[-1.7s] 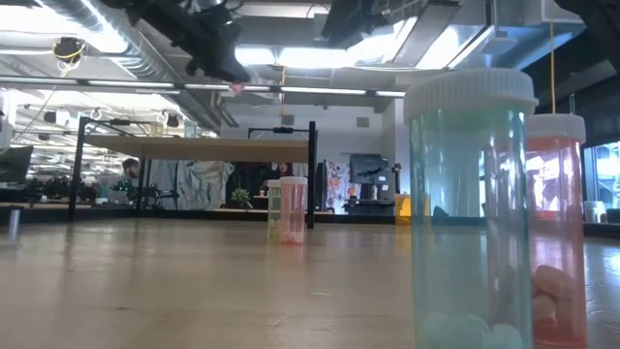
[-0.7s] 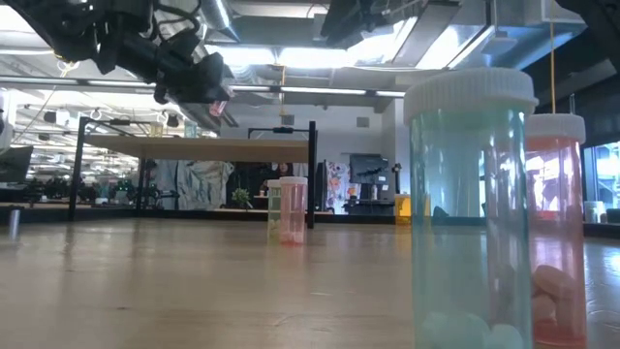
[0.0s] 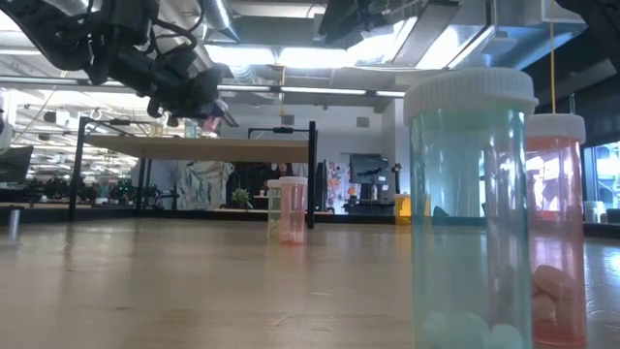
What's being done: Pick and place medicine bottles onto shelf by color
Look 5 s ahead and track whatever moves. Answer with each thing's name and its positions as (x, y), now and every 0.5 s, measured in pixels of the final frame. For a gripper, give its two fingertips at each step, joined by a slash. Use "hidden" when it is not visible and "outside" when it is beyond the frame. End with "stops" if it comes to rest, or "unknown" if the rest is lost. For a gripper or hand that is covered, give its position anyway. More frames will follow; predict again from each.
pink pill bottle with white cap: (214, 116) (214, 121) (215, 125) (215, 129) (214, 132) stops
robot's left gripper: (216, 113)/(222, 112) (218, 122)/(224, 121) (216, 127)/(222, 126) (216, 128)/(221, 127) (214, 132)/(221, 132) (216, 133)/(223, 133) (224, 118)/(231, 118) (226, 94)/(233, 94) (186, 88)/(191, 85) (180, 119)/(183, 118) (195, 124)/(200, 124)
robot's right gripper: (319, 35)/(325, 44) (319, 35)/(324, 44) (319, 35)/(324, 44) (319, 35)/(324, 44) (319, 35)/(324, 44) (319, 35)/(324, 44) (319, 35)/(324, 44) (319, 33)/(321, 41) (291, 43)/(289, 49) (275, 56)/(274, 61) (273, 54)/(272, 59)

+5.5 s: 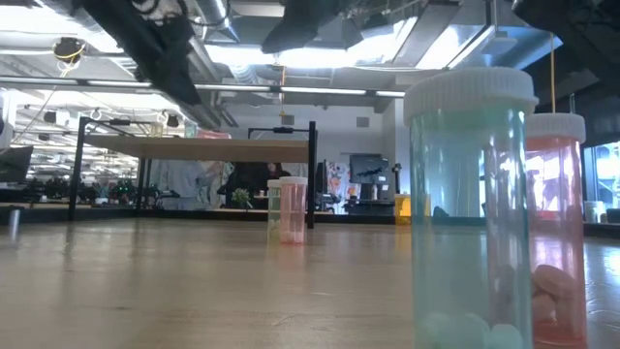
robot's left gripper: (195, 100)/(200, 99) (175, 98)/(180, 95) (175, 97)/(180, 95) (175, 97)/(180, 95) (175, 97)/(180, 95) (175, 96)/(180, 94) (188, 93)/(193, 91) (205, 110)/(210, 109) (210, 124)/(216, 124) (206, 133)/(213, 133) (210, 140)/(217, 140)
robot's right gripper: (262, 47)/(262, 52) (239, 74)/(241, 77) (250, 80)/(249, 86) stops

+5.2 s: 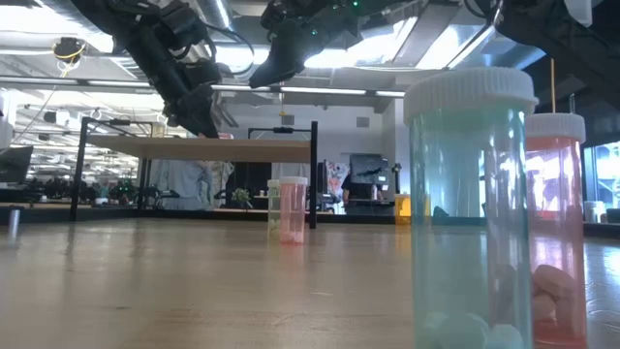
pink pill bottle with white cap: (215, 136) (215, 136) (215, 136) (215, 136) (215, 128) (216, 109) (216, 93) (213, 91) (207, 101) (201, 103) (197, 103)
robot's left gripper: (211, 139)/(217, 139) (210, 140)/(217, 140) (210, 141)/(216, 140) (212, 140)/(217, 139) (213, 139)/(217, 139) (214, 121)/(218, 120) (216, 93)/(221, 91) (211, 91)/(216, 89) (206, 108)/(211, 105) (200, 105)/(204, 102) (196, 105)/(200, 103)

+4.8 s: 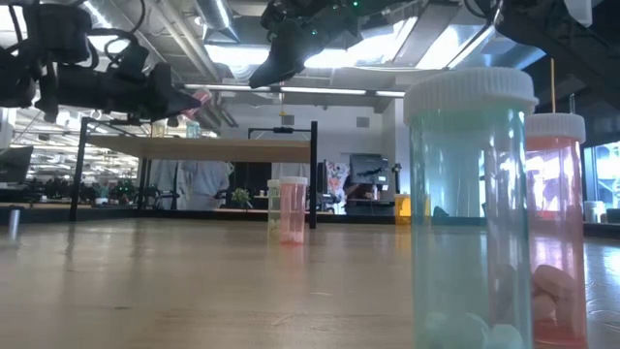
pink pill bottle with white cap: (197, 103) (197, 103) (197, 103) (197, 103) (197, 102) (197, 102) (199, 99) (207, 88) stops
robot's left gripper: (195, 104)/(200, 102) (196, 105)/(200, 103) (196, 106)/(200, 103) (196, 106)/(200, 103) (196, 106)/(200, 103) (196, 106)/(200, 103) (200, 102)/(203, 99) (208, 88)/(210, 84) stops
robot's right gripper: (251, 81)/(250, 86) (251, 81)/(250, 86) (251, 82)/(250, 86) (251, 82)/(250, 86) (250, 82)/(250, 86) (246, 77)/(245, 82) (225, 55)/(229, 61) (228, 54)/(232, 65) (229, 57)/(234, 68) (222, 77)/(227, 88) (216, 70)/(221, 82)

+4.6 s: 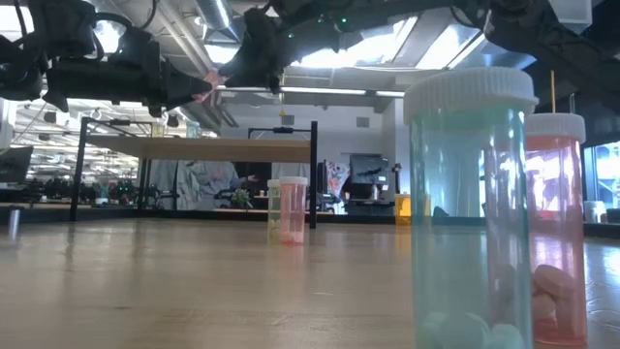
pink pill bottle with white cap: (208, 86) (208, 88) (208, 90) (208, 89) (208, 89) (209, 89) (209, 89) (213, 92) (235, 95) (251, 81) (262, 83)
robot's right gripper: (220, 74)/(225, 85) (216, 70)/(220, 81) (211, 84)/(216, 95) (207, 76)/(211, 89) (207, 77)/(210, 85) (207, 77)/(210, 85) (207, 76)/(210, 84) (213, 82)/(216, 90) (234, 85)/(237, 92) (250, 72)/(254, 78) (257, 74)/(262, 79)

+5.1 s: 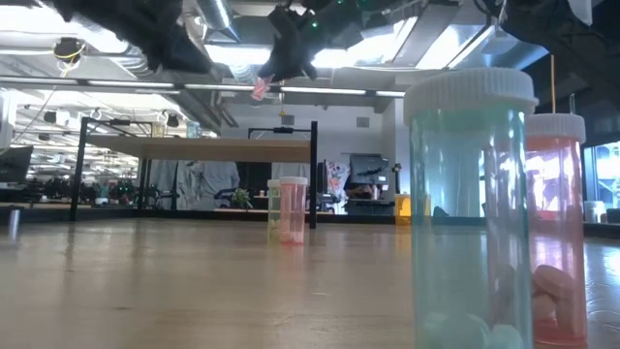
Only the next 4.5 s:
pink pill bottle with white cap: (263, 84) (262, 83) (261, 81) (285, 108) (297, 127) stops
robot's left gripper: (208, 69)/(212, 65) (201, 55)/(206, 50) stops
robot's right gripper: (260, 78)/(265, 83) (277, 94)/(283, 99) (258, 74)/(263, 80) (282, 107)/(287, 111) (292, 129)/(298, 131) (295, 132)/(301, 135) (293, 136)/(300, 138) (293, 138)/(302, 141) (293, 130)/(303, 134) (294, 130)/(303, 134)

